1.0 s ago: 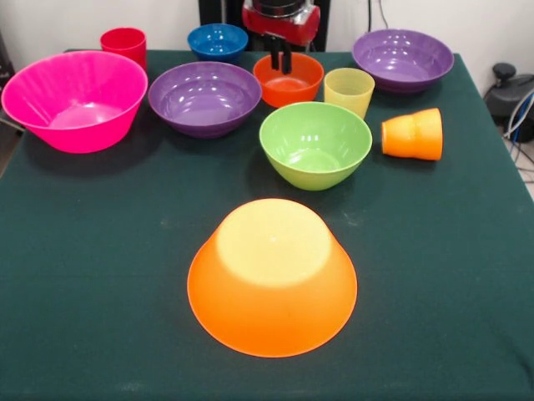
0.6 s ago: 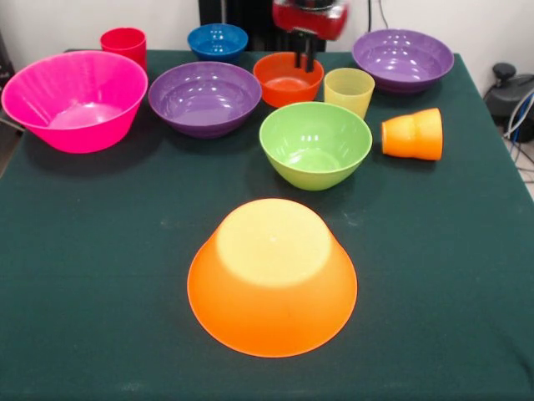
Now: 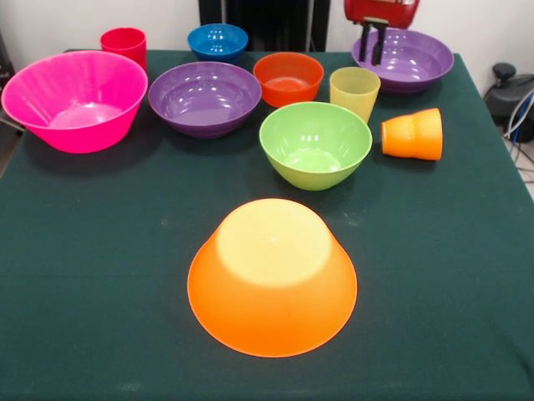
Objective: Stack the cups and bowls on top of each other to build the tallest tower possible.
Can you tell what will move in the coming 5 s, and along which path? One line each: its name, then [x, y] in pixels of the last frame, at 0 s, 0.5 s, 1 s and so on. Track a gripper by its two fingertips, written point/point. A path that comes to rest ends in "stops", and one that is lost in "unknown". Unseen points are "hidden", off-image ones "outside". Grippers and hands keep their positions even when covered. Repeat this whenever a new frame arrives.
gripper: [373, 63]/[369, 62] [356, 62]/[332, 54] [314, 71]/[293, 61] [307, 98]/[286, 89] [306, 99]/[285, 90] [303, 99]/[282, 90] [282, 82]/[262, 71] [288, 71]/[268, 60] [316, 74]/[294, 64] [343, 78]/[321, 70] [337, 79]/[315, 71]

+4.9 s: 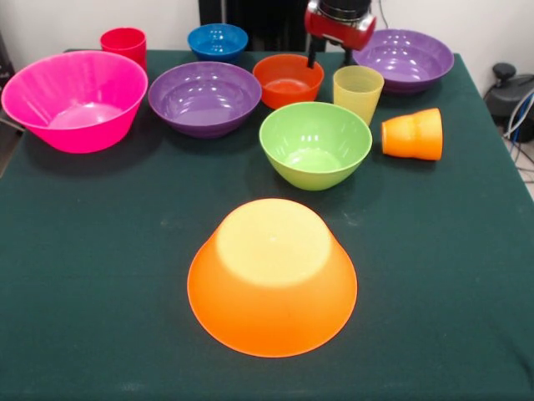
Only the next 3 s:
small red-orange bowl: [288, 81] [281, 80] [271, 79] stops
shallow purple bowl: [204, 99] [199, 99] [192, 100] stops
gripper: [339, 79]/[317, 71] [320, 79]/[299, 70] [306, 85]/[306, 85] [303, 90]/[303, 90] [301, 79]/[301, 79] [314, 75]/[314, 75] [320, 75]/[320, 75]

